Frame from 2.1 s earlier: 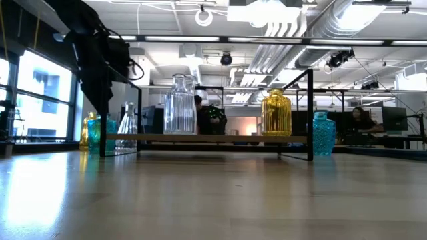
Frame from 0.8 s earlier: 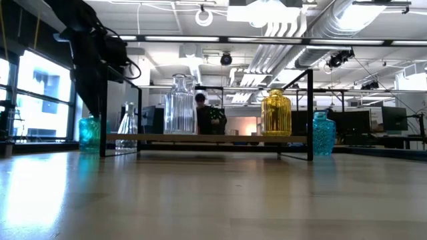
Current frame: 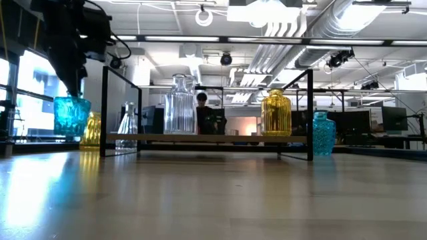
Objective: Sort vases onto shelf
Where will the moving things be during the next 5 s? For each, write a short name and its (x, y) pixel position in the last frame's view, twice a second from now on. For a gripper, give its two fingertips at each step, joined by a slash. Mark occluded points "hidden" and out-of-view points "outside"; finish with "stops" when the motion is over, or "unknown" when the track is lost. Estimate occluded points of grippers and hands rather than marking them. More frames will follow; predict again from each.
teal embossed glass vase: (71, 115) (59, 96) (58, 74) (68, 43) (109, 24) (131, 47) (138, 74) (143, 89) (140, 100) (139, 105) (135, 110)
robot's left gripper: (78, 98)/(75, 95) (66, 82)/(63, 75) (62, 66)/(56, 55) (79, 27)/(70, 10) (118, 14)/outside (137, 38)/(131, 29) (146, 61)/(141, 55) (150, 76)/(146, 71) (146, 88)/(143, 84) (147, 88)/(144, 84) (143, 96)/(140, 92)

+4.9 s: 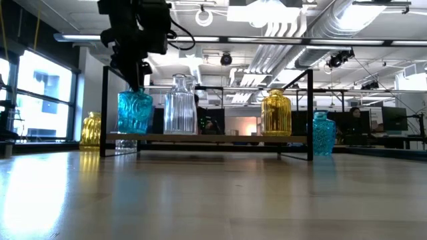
robot's left gripper: (141, 96)/(137, 92) (145, 96)/(141, 92) (145, 88)/(141, 83) (150, 13)/(147, 6) (114, 16)/(115, 15) outside (62, 12)/(65, 7) (56, 20)/(59, 15) (56, 20)/(59, 14) (52, 15)/(48, 3) (74, 35)/(70, 24)
robot's right gripper: outside outside outside outside outside outside outside (297, 3)/(307, 9) outside/(263, 13) (210, 17)/(217, 35) outside

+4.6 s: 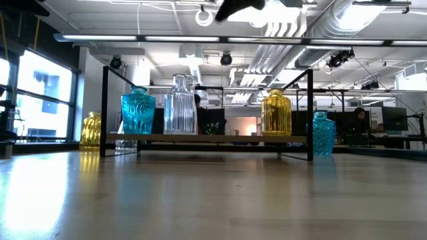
robot's left gripper: (50, 16)/(46, 3) (81, 33)/(77, 23) outside outside (24, 8)/outside outside outside outside outside outside outside
robot's right gripper: outside/(219, 18) outside outside outside outside outside outside outside outside outside outside

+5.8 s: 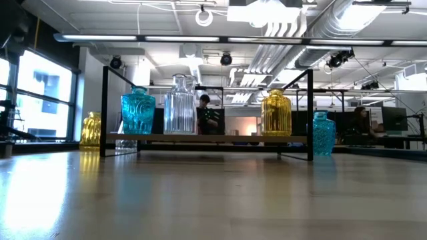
robot's left gripper: outside (29, 46)/outside outside outside outside outside outside outside outside outside outside

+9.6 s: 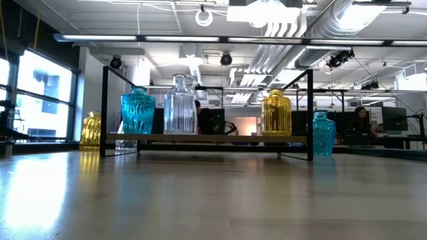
small clear tapered vase: hidden hidden (213, 18) (212, 49) (209, 77) (195, 91) (186, 103) (181, 108) (181, 110) stops
robot's right gripper: outside outside outside (193, 34)/(195, 37) (195, 59)/(196, 61) (181, 71)/(183, 74) (171, 81)/(173, 84) (168, 91)/(170, 93) (171, 94)/(173, 96) (167, 91)/(170, 93) (168, 91)/(170, 93)

